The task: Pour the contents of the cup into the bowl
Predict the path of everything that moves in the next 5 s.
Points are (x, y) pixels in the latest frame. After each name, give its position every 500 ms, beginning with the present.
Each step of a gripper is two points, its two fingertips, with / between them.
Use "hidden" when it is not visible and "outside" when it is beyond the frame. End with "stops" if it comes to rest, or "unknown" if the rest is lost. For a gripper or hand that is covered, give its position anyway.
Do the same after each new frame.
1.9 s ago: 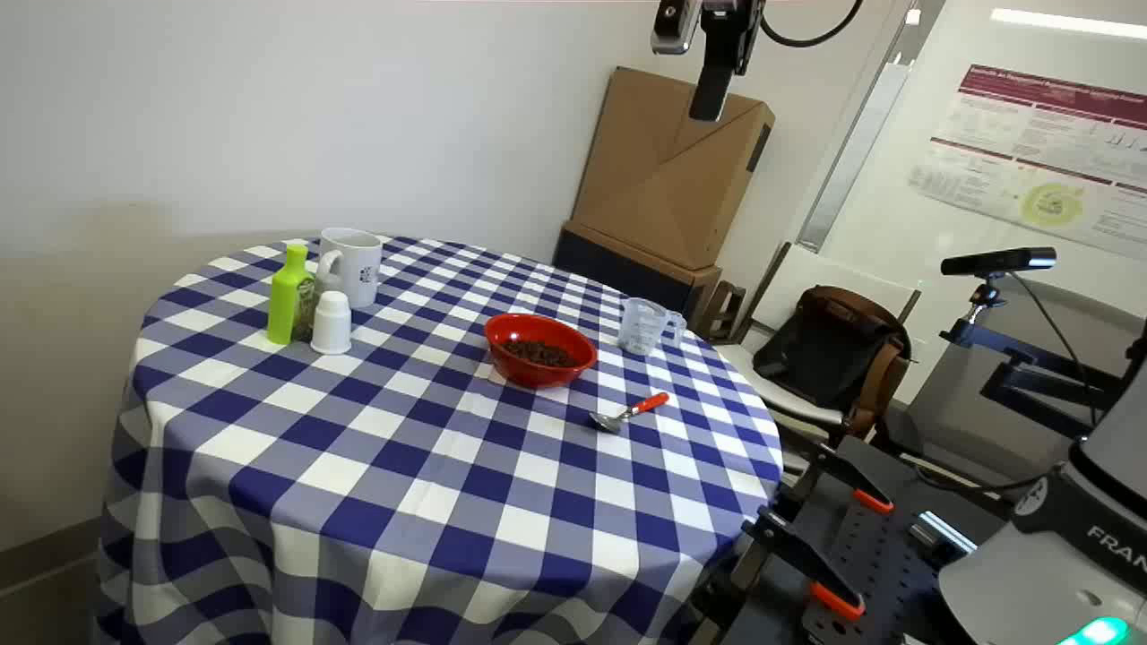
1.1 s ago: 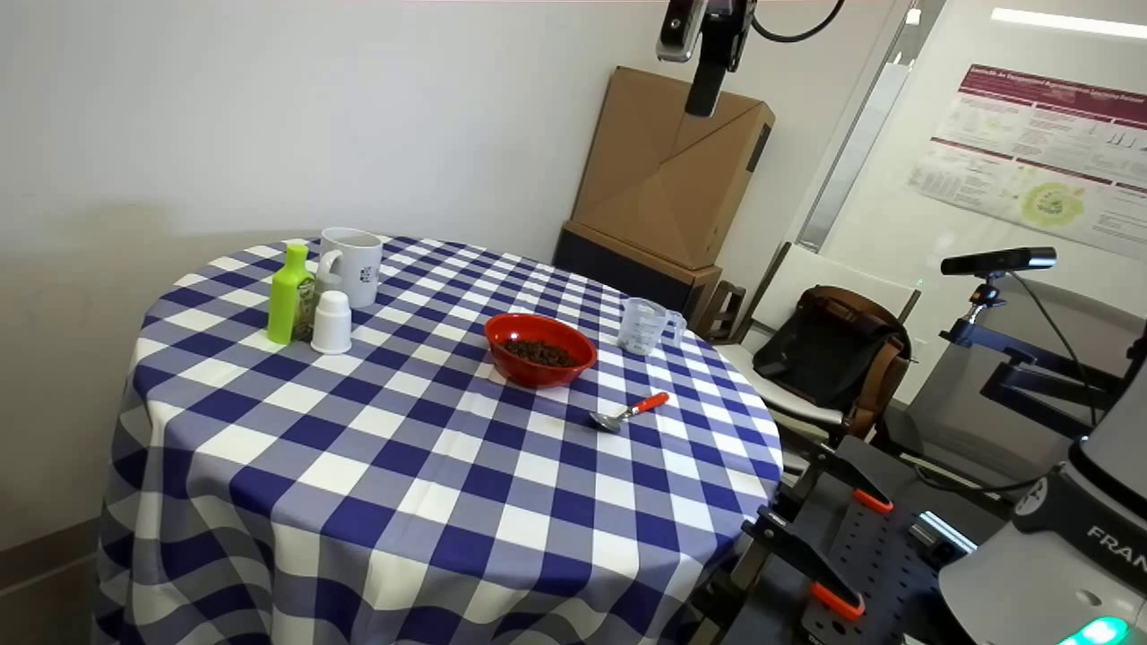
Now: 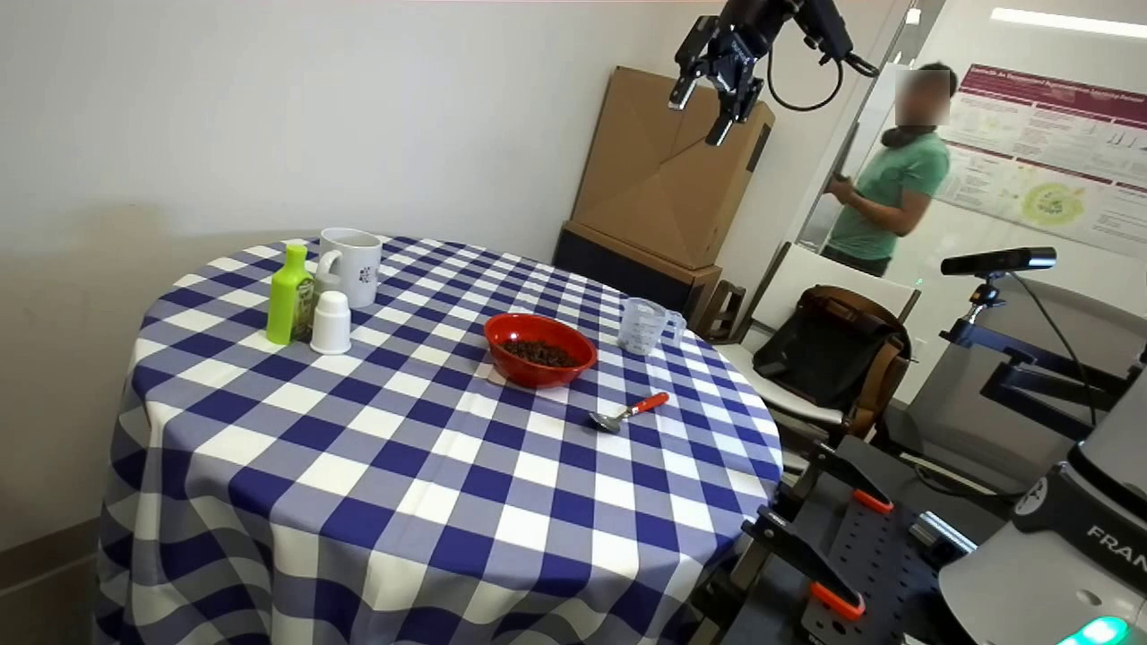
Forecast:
gripper: (710, 145)/(676, 114) (719, 150)/(673, 122) (719, 151)/(673, 125) (707, 149)/(658, 123) (702, 191)/(659, 168) (709, 223)/(676, 202) (707, 250)/(685, 232) (705, 278)/(686, 261) (698, 297)/(680, 279) (683, 314)/(665, 294) (669, 325)/(652, 307)

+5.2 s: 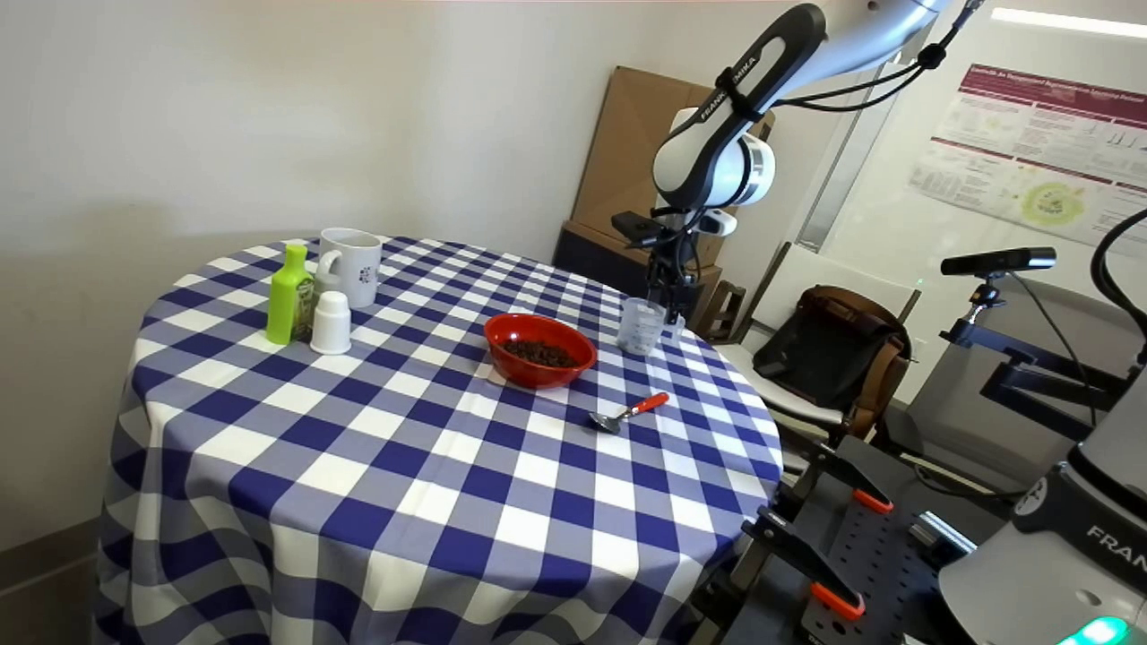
clear plastic measuring cup: (645, 328) (640, 326) (640, 326) (637, 324) (625, 317) (588, 290) (555, 262) (550, 226) (541, 197) hidden hidden
gripper: (668, 324)/(652, 306) (669, 323)/(657, 309) (673, 323)/(657, 306) (666, 321)/(660, 314) (655, 312)/(649, 306) (623, 275)/(614, 269) (580, 239)/(565, 233) (565, 190)/(547, 187) (542, 158)/(524, 157) (545, 156)/(526, 158) (564, 153)/(545, 157)

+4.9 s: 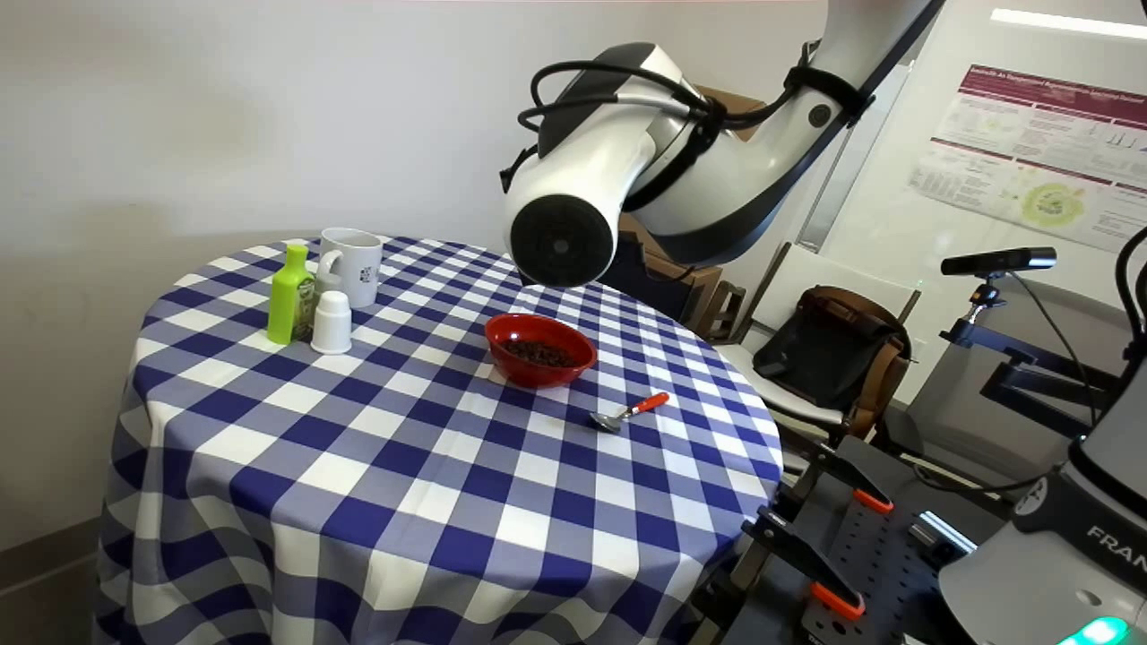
clear plastic measuring cup: hidden hidden (570, 140) (578, 134) (586, 128) (593, 122) (582, 126) (574, 131) (575, 141) (602, 160) (618, 223)
gripper: (559, 156)/(540, 159) (568, 138)/(549, 142) (565, 122)/(545, 127) (574, 115)/(554, 119) (584, 109)/(563, 115) (589, 104)/(568, 110) (588, 113)/(568, 119) (567, 109)/(548, 112) (566, 105)/(549, 104) (611, 123)/(596, 119) (639, 200)/(626, 196)

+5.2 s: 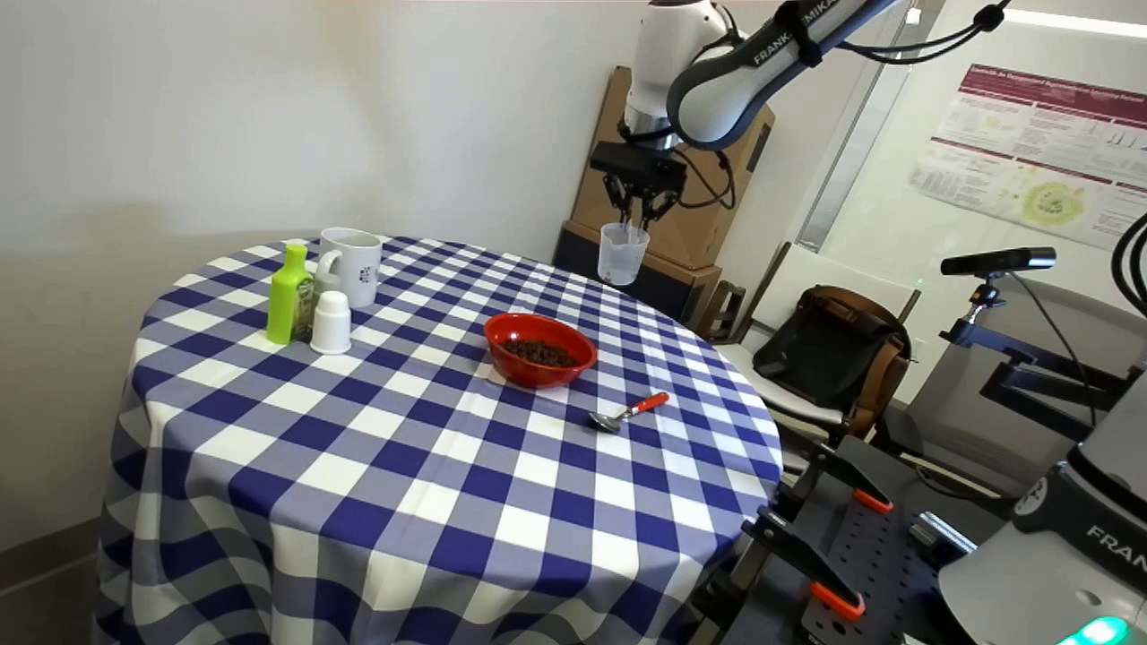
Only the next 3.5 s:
clear plastic measuring cup: (622, 253) (618, 302) (633, 314) (639, 323) stops
gripper: (638, 233)/(625, 228) (641, 293)/(629, 288) (662, 305)/(651, 300) (664, 313)/(653, 308) (664, 316)/(645, 306) (655, 249)/(619, 228) (632, 184)/(582, 158) (630, 188)/(566, 155)

